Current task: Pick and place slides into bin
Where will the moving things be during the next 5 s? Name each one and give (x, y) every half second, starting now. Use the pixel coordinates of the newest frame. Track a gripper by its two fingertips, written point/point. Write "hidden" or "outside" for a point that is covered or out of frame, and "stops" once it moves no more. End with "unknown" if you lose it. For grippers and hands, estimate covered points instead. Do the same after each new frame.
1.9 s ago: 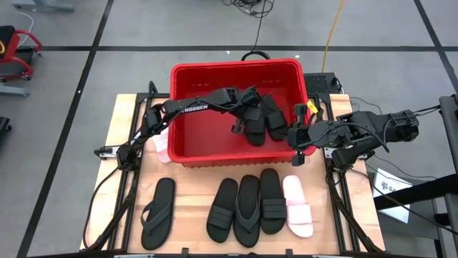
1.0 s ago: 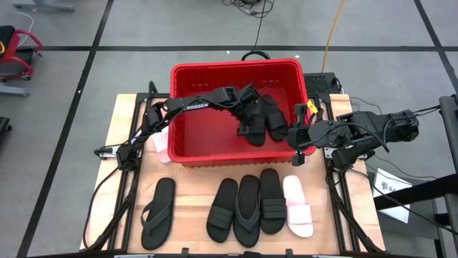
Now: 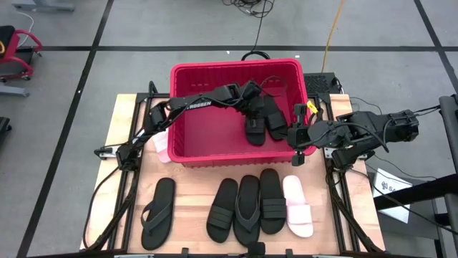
robot's left gripper: (258, 111)/(259, 116) (250, 114)/(250, 119) (253, 104)/(253, 109) (230, 116)/(230, 121) (221, 146)/(222, 152) (211, 181)/(210, 188) (213, 203)/(212, 210) (219, 209)/(218, 215) (217, 206)/(216, 212) (219, 202)/(218, 208) (218, 206)/(216, 211)
robot's right gripper: (274, 133)/(274, 133) (274, 133)/(274, 133) (274, 133)/(274, 133) (275, 134)/(275, 134) (281, 151)/(281, 151) (286, 166)/(286, 166) (288, 173)/(288, 173) stops

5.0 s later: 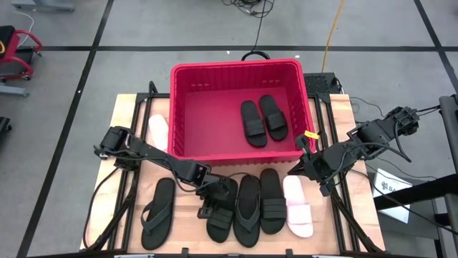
black slide with ribbed strap: (223, 210) (220, 212) (220, 213) (217, 211) (213, 209) (209, 195) (204, 173) (202, 132) (199, 102) (200, 102) (201, 108)
robot's left gripper: (218, 206)/(216, 211) (215, 211)/(213, 216) (216, 216)/(214, 221) (216, 220)/(216, 220) (212, 219)/(212, 219) (202, 211)/(202, 211) (197, 188)/(197, 188) (200, 142)/(200, 142) (202, 106)/(202, 106) (204, 115)/(204, 115) (198, 116)/(198, 116)
robot's right gripper: (288, 174)/(288, 174) (288, 174)/(288, 174) (288, 174)/(288, 174) (288, 174)/(288, 174) (288, 174)/(288, 174) (288, 174)/(288, 174) (286, 174)/(286, 174) (280, 155)/(280, 155) (277, 136)/(277, 136) (276, 131)/(276, 131) (277, 131)/(277, 131)

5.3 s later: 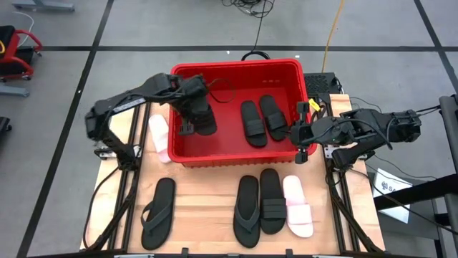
black slide with ribbed strap: (200, 109) (202, 115) (204, 121) (204, 125) (203, 125) (203, 126) (203, 127) (199, 128) stops
robot's left gripper: (197, 119)/(197, 119) (199, 128)/(198, 128) (200, 132)/(200, 132) (200, 129)/(200, 129) (198, 130)/(198, 130) (198, 129)/(198, 130) (198, 128)/(198, 130) (196, 123)/(196, 127) (205, 112)/(206, 116) (207, 118)/(208, 123) (204, 139)/(204, 144)
robot's right gripper: (277, 131)/(277, 131) (277, 131)/(277, 131) (277, 131)/(277, 131) (277, 131)/(277, 131) (277, 131)/(277, 131) (277, 131)/(277, 131) (277, 131)/(277, 131) (277, 131)/(277, 131) (278, 136)/(278, 136) (289, 166)/(289, 166) (297, 192)/(297, 192)

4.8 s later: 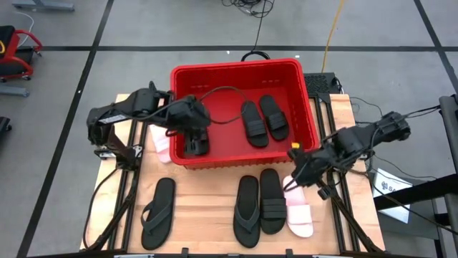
black slide with ribbed strap: (272, 201) (272, 201) (272, 201) (272, 201) (271, 203) (269, 208) (267, 212) (267, 214) (267, 216) (266, 216) (270, 207)
robot's left gripper: (205, 127)/(205, 133) (202, 150)/(202, 156) (200, 166)/(199, 173) (199, 168)/(198, 175) (200, 166)/(199, 173) stops
robot's right gripper: (297, 185)/(297, 185) (290, 197)/(290, 196) (283, 203)/(279, 197) (286, 204)/(282, 198) (286, 209)/(282, 204) (277, 215)/(274, 211) (276, 221)/(273, 216) (277, 224)/(273, 218) (273, 225)/(270, 221) (271, 222)/(271, 222) (278, 218)/(278, 217)

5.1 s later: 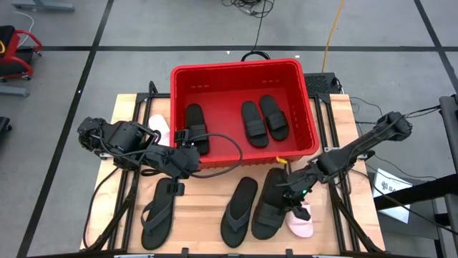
black slide with ribbed strap: (270, 204) (264, 175) (257, 129) (244, 108) (237, 109) (232, 114) (228, 118) (225, 119) (227, 118) (228, 118) (225, 122)
robot's left gripper: (200, 163)/(200, 170) (201, 163)/(200, 170) (203, 153)/(203, 160) (207, 129)/(208, 134) (206, 118)/(207, 123) (206, 117)/(207, 122) (206, 117)/(207, 122) (206, 117)/(207, 122) (206, 117)/(207, 122) (206, 117)/(207, 122) (203, 108)/(205, 113)
robot's right gripper: (279, 215)/(279, 214) (273, 190)/(273, 190) (261, 140)/(261, 139) (247, 121)/(247, 121) (238, 125)/(238, 125) (235, 127)/(235, 127) (234, 129)/(234, 128) (233, 130)/(232, 129) (232, 128)/(230, 124) (229, 126)/(226, 120) (235, 115)/(233, 109)

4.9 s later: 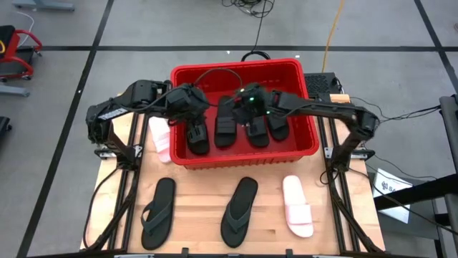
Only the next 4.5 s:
robot's left gripper: (204, 112)/(206, 117) (214, 102)/(216, 106) (223, 108)/(223, 112) (226, 113)/(227, 116) (237, 111)/(237, 115) (235, 115)/(235, 119) (230, 115)/(230, 119) (228, 108)/(228, 111) (221, 104)/(222, 108) (219, 116)/(221, 121)
robot's right gripper: (231, 118)/(229, 112) (257, 101)/(257, 94) (268, 94)/(269, 88) (267, 93)/(268, 87) (268, 89)/(270, 84) (268, 90)/(270, 84) (268, 90)/(270, 84) (269, 90)/(270, 84) (279, 114)/(280, 109) (302, 155)/(300, 151)

